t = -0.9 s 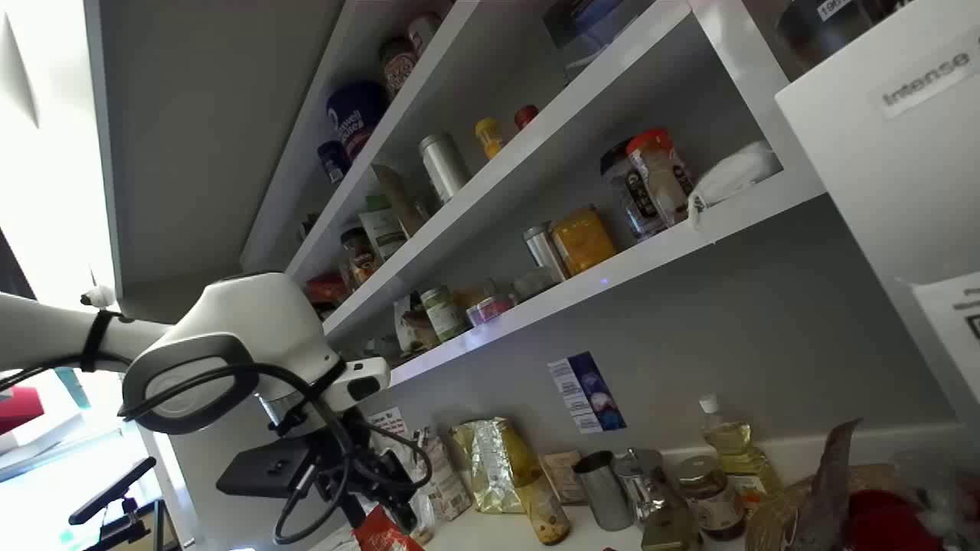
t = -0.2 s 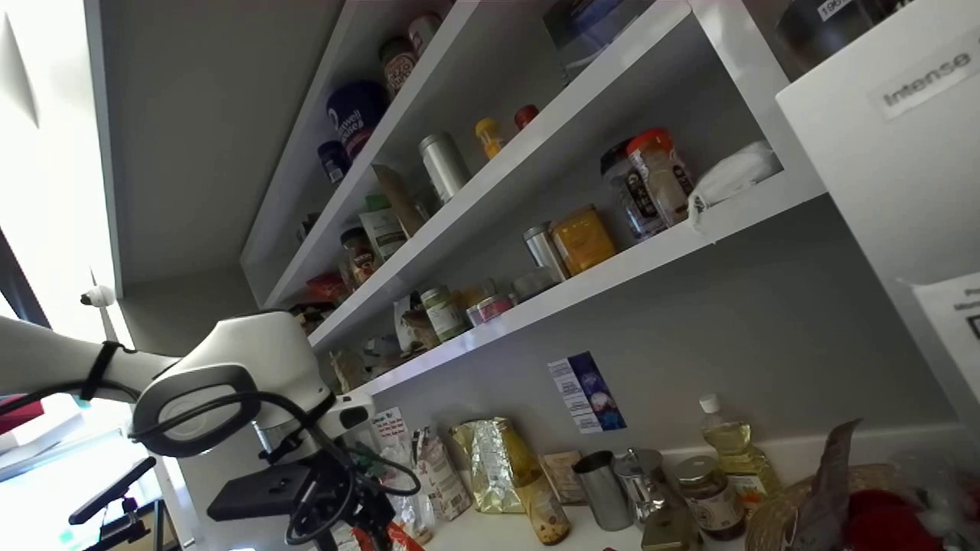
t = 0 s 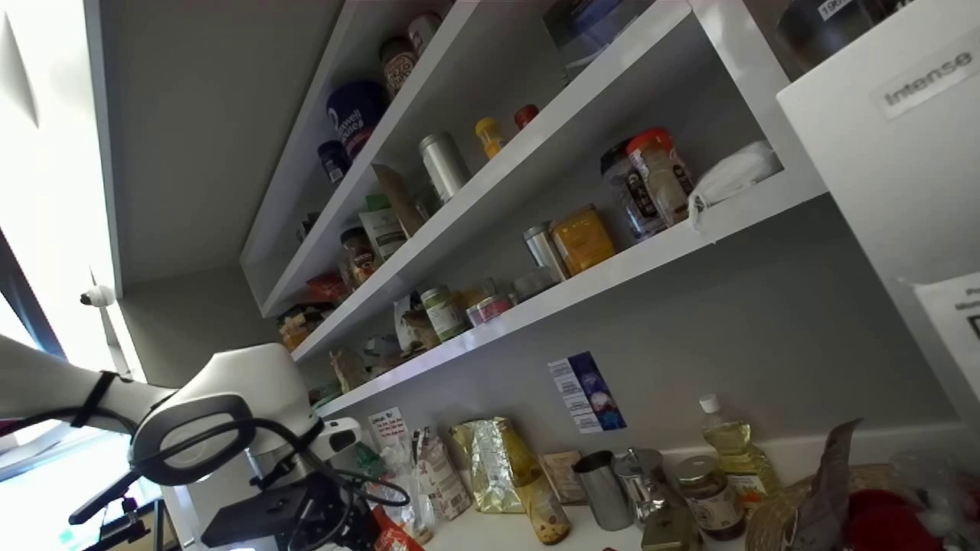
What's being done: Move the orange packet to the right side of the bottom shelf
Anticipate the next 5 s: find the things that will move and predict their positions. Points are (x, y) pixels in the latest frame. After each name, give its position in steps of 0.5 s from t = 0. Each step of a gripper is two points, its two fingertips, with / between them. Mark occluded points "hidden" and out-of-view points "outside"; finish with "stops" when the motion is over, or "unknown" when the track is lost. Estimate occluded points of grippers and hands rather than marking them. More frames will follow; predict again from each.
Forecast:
orange Tim Hortons packet: (392, 546) (392, 546) (392, 546) (392, 546) (392, 546) (392, 546) (393, 545) (397, 541) (398, 538) (389, 533) (363, 520)
gripper: outside outside outside outside outside outside (402, 549)/outside outside outside (389, 549)/(388, 549) (351, 540)/(351, 540)

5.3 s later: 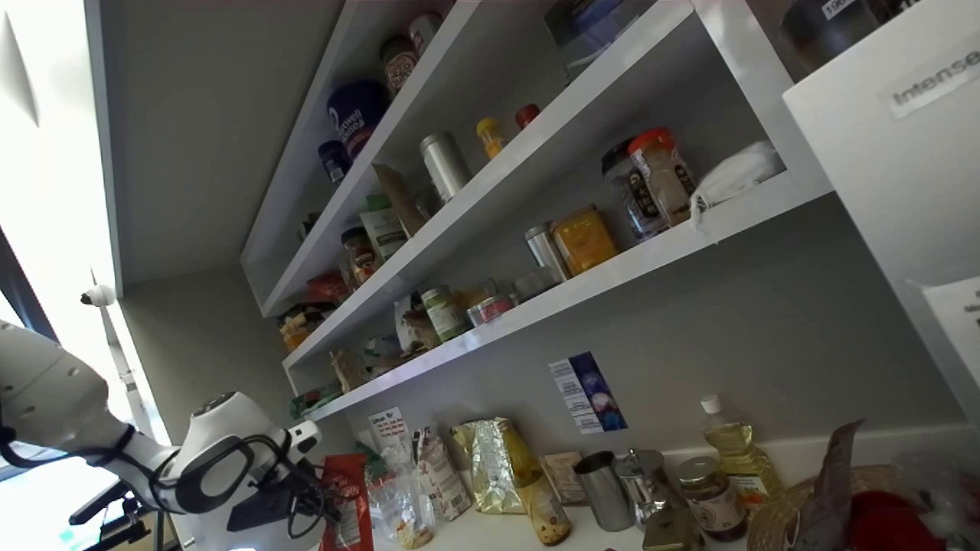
orange Tim Hortons packet: (346, 508) (407, 421) (467, 335) (514, 233) (546, 197) (563, 200) (567, 205) (570, 210) stops
gripper: (340, 519)/(339, 520) (386, 454)/(386, 454) (463, 378)/(463, 378) (518, 235)/(518, 236) (546, 210)/(546, 210) (564, 219)/(563, 219) (568, 227)/(568, 227) (575, 227)/(565, 232) (586, 206)/(556, 226) (526, 228)/(482, 248) (450, 260)/(404, 275)

